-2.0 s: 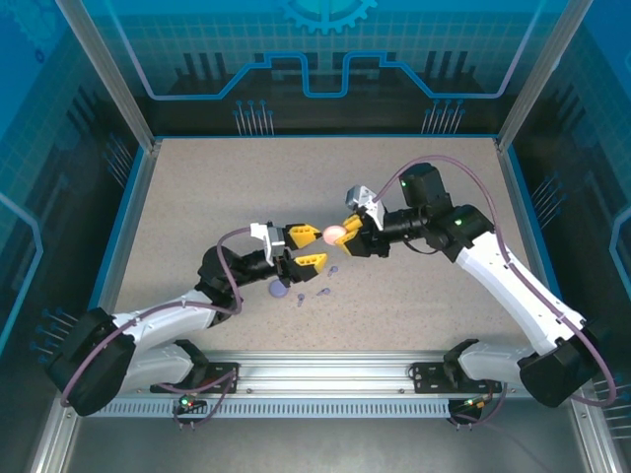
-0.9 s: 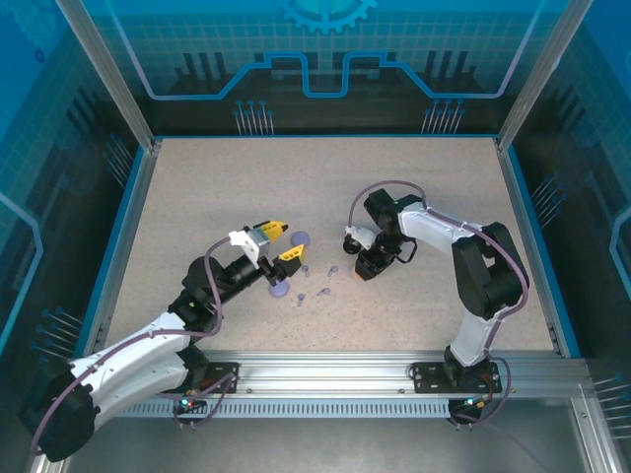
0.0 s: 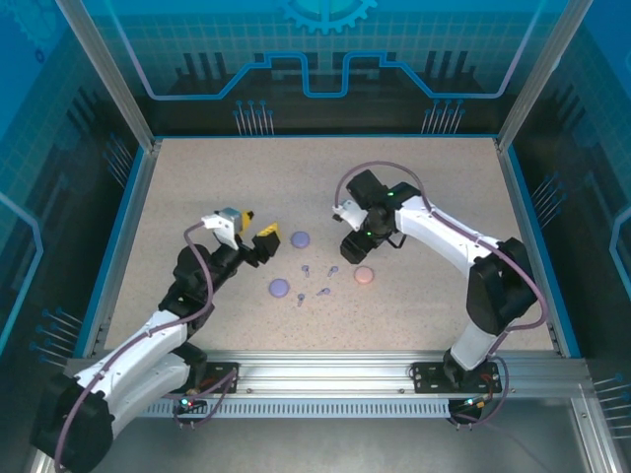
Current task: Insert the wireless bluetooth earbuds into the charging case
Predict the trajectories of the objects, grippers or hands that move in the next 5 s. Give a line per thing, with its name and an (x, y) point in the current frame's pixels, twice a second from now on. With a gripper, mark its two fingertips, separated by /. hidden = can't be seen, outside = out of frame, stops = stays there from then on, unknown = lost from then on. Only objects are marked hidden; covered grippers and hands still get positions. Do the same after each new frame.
purple round charging case: (300, 239) hidden hidden hidden hidden (319, 234) (318, 230) (316, 230) stops
robot's left gripper: (253, 214)/(277, 224) (220, 226)/(243, 221) (220, 230)/(242, 223) (221, 230)/(243, 224) (223, 232)/(244, 225) (251, 227)/(264, 221) (293, 225)/(298, 223) (308, 236)/(314, 234) (311, 234)/(315, 233) stops
robot's right gripper: (351, 255)/(367, 239) (299, 246)/(318, 229) (294, 252)/(307, 233) (296, 254)/(305, 237) (300, 253)/(307, 240) (314, 241)/(321, 227) (316, 240)/(323, 223) (312, 240)/(319, 223) (313, 242)/(319, 225) (312, 242)/(318, 224) (314, 247)/(324, 217)

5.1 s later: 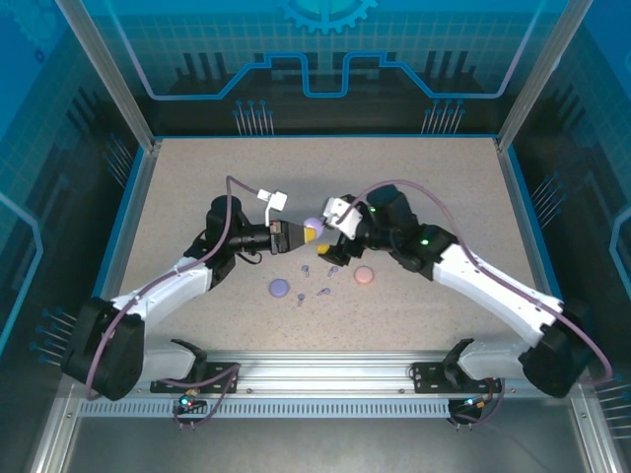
purple round charging case: (313, 228) (309, 231) (310, 234) (309, 233) (309, 232) (310, 232) (306, 234) (293, 238) (288, 241) stops
robot's left gripper: (313, 234)/(315, 234) (309, 232)/(311, 238) (311, 234)/(312, 241) (311, 234)/(313, 240) (311, 234)/(313, 240) (311, 235)/(313, 241) (309, 238)/(311, 244) (295, 243)/(297, 250) (290, 245)/(293, 253) stops
robot's right gripper: (319, 245)/(333, 211) (330, 245)/(346, 210) (316, 236)/(330, 204) (313, 230)/(328, 200) (312, 223)/(328, 193) (318, 214)/(336, 186) (333, 212)/(355, 190) (318, 242)/(338, 239) (299, 263)/(316, 258) (297, 271)/(311, 265) (299, 273)/(310, 268)

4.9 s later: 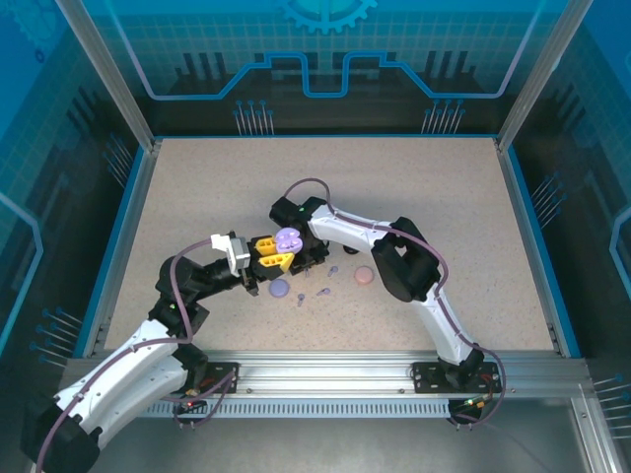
purple round charging case: (288, 241) (288, 241) (289, 241) (293, 240) (301, 239) (316, 246) stops
purple earbud: (306, 270) (306, 270) (306, 270) hidden hidden (333, 235) (321, 245) (317, 248) stops
robot's left gripper: (290, 245)/(292, 252) (290, 245)/(292, 252) (290, 245)/(292, 253) (290, 245)/(292, 253) (303, 244)/(305, 250) (318, 253)/(319, 259) stops
robot's right gripper: (298, 272)/(310, 267) (300, 274)/(309, 270) (303, 272)/(309, 270) (316, 253)/(321, 251) (344, 225)/(348, 222) (340, 231)/(343, 225) (323, 244)/(325, 237) (317, 246)/(319, 239) (315, 245)/(317, 238) (315, 250)/(317, 242) (314, 253)/(321, 229)

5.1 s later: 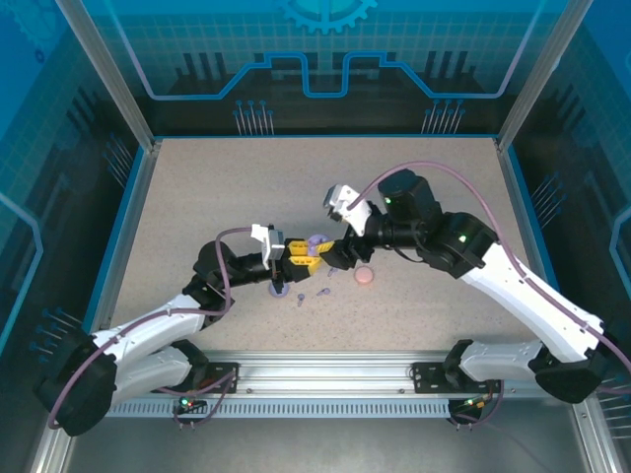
purple round charging case: (317, 246) (301, 245) (293, 245) (294, 246) (295, 246) (295, 246) (295, 247) (295, 247) (295, 247) (296, 246) (304, 238)
purple earbud: (314, 249) (297, 249) (289, 249) (290, 249) (291, 250) (291, 250) (291, 251) (291, 251) (291, 251) (292, 250) (301, 242)
robot's left gripper: (320, 251)/(321, 258) (300, 249)/(303, 256) (295, 250)/(298, 257) (295, 250)/(298, 257) (295, 251)/(298, 258) (295, 251)/(298, 258) (295, 251)/(298, 258) (295, 252)/(298, 258) (295, 252)/(298, 258) (296, 251)/(299, 257) (305, 244)/(308, 249)
robot's right gripper: (319, 248)/(331, 217) (338, 237)/(368, 224) (326, 275)/(348, 269) (322, 276)/(340, 272) (320, 274)/(336, 270) (320, 272)/(333, 268) (323, 271)/(332, 268) (325, 271)/(332, 269) (326, 271)/(331, 269) (327, 266)/(332, 265) (338, 237)/(343, 237)

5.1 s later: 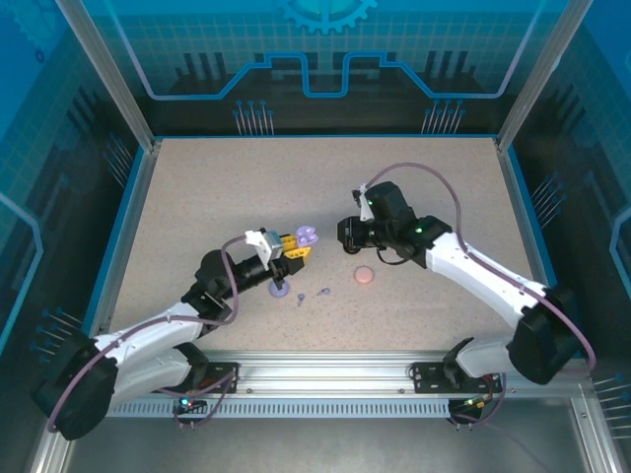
purple round charging case: (306, 236) (318, 230) (327, 227) (328, 227) (328, 226) (328, 226) (328, 225) (328, 225) (329, 231) (329, 235) (328, 237)
purple earbud: (303, 240) (315, 234) (324, 231) (325, 231) (325, 230) (325, 230) (325, 229) (325, 229) (326, 233) hidden hidden
robot's left gripper: (306, 242)/(309, 248) (317, 236)/(321, 241) (328, 232)/(332, 237) (330, 231)/(334, 236) (330, 230)/(334, 235) (330, 230)/(335, 235) (330, 230)/(334, 235) (330, 230)/(335, 235) (332, 234)/(336, 240) stops
robot's right gripper: (339, 232)/(344, 232) (348, 213)/(352, 214) (339, 214)/(343, 214) (336, 214)/(341, 215) (335, 216)/(339, 217) (333, 217)/(338, 218) (332, 219)/(339, 219) (336, 222)/(352, 221) (335, 226)/(357, 216) (322, 232)/(336, 222) (324, 236)/(336, 225)

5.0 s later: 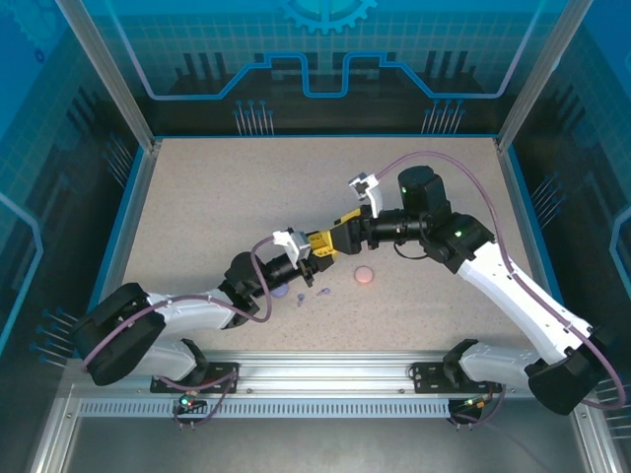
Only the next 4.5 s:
purple round charging case: (328, 237) (319, 239) (311, 240) (311, 247) (315, 256) (316, 257) (317, 255) (317, 255) (317, 255) hidden
robot's left gripper: (335, 238)/(339, 244) (330, 241)/(333, 246) (309, 245)/(313, 247) (308, 254)/(312, 255) (314, 264)/(318, 264) (307, 264)/(319, 264) (297, 260)/(318, 260) (281, 241)/(307, 242) (246, 219)/(273, 215) (226, 234)/(246, 217)
robot's right gripper: (324, 236)/(336, 225) (357, 228)/(382, 219) (380, 237)/(412, 234) (387, 242)/(421, 239) (388, 243)/(423, 241) (388, 243)/(422, 242) (391, 242)/(426, 242) (398, 241)/(429, 244) (375, 250)/(404, 247) (321, 283)/(340, 253)

